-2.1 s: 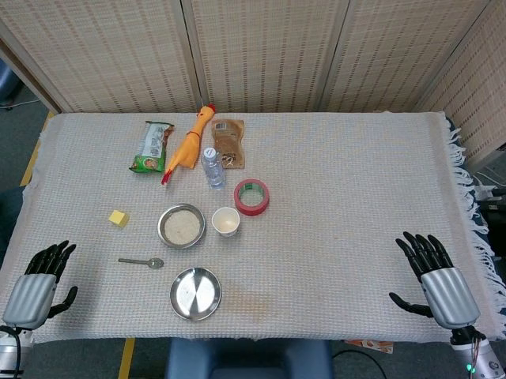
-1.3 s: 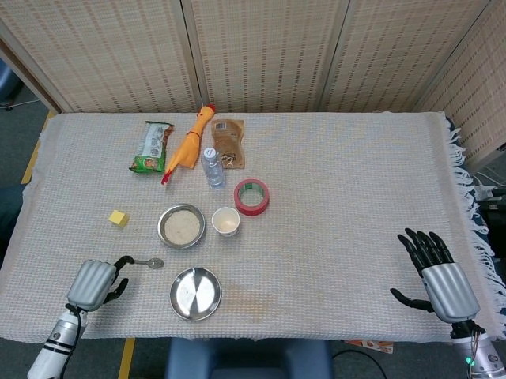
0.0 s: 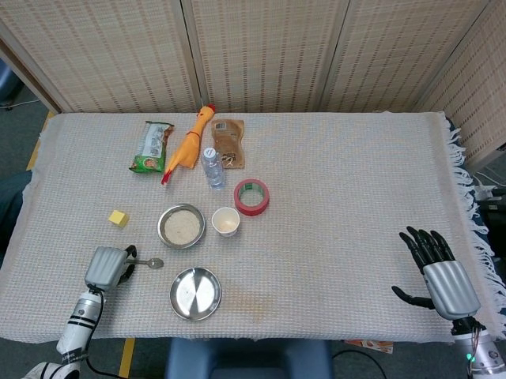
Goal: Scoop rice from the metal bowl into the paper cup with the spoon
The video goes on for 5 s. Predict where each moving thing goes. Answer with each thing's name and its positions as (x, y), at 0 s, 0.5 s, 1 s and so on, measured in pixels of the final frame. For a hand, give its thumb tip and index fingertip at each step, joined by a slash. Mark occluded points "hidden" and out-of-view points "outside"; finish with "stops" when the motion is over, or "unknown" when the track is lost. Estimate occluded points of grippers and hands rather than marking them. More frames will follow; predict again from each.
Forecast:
metal spoon: (142, 262) (142, 262) (142, 264) (141, 265) (140, 261) (147, 237) (155, 225) (164, 223) (165, 227) (167, 230) (170, 227)
left robot hand: (133, 265)/(134, 257) (132, 263)/(134, 258) (130, 265)/(131, 260) (130, 266)/(130, 261) (127, 261)/(128, 256) (133, 235)/(136, 230) (142, 224)/(146, 218) (153, 221)/(157, 216) (154, 224)/(158, 219) stops

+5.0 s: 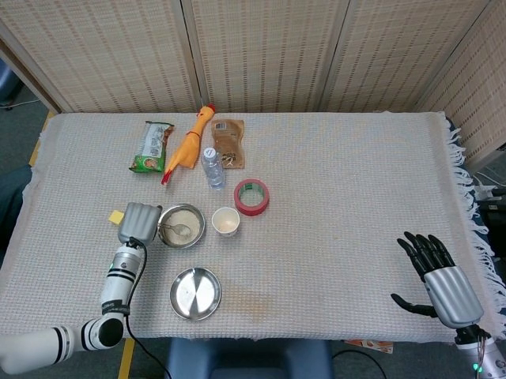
metal spoon: (170, 227) (168, 220) (190, 216) (207, 216) (210, 214) (210, 212) (210, 212) (209, 207) (208, 207) (207, 212) (156, 240)
left robot hand: (155, 226)/(158, 220) (154, 222)/(155, 216) (176, 217)/(177, 211) (193, 216)/(195, 209) (197, 213)/(201, 206) (200, 209)/(205, 202) (201, 209)/(207, 202) (200, 205)/(204, 199) (199, 204)/(202, 199) (195, 209)/(200, 201) (141, 238)/(146, 226)
right robot hand: (391, 295)/(398, 240) (391, 295)/(397, 240) (391, 295)/(397, 240) (393, 295)/(399, 239) (394, 295)/(400, 240) (393, 298)/(398, 242) (390, 304)/(392, 248) (390, 306)/(392, 249) (391, 306)/(394, 248) (391, 304)/(395, 247) (388, 307)/(389, 250)

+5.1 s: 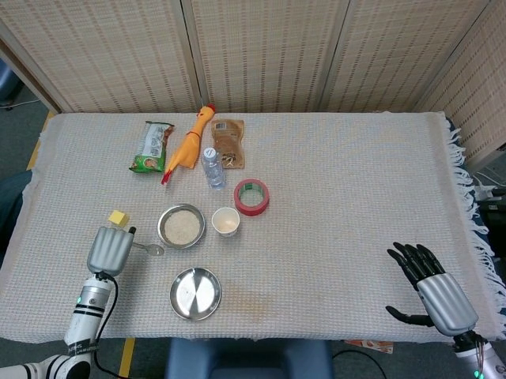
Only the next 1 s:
metal spoon: (143, 246) (132, 261) (130, 262)
left robot hand: (128, 245)/(133, 232) (120, 260)/(124, 242) (118, 263)/(122, 233)

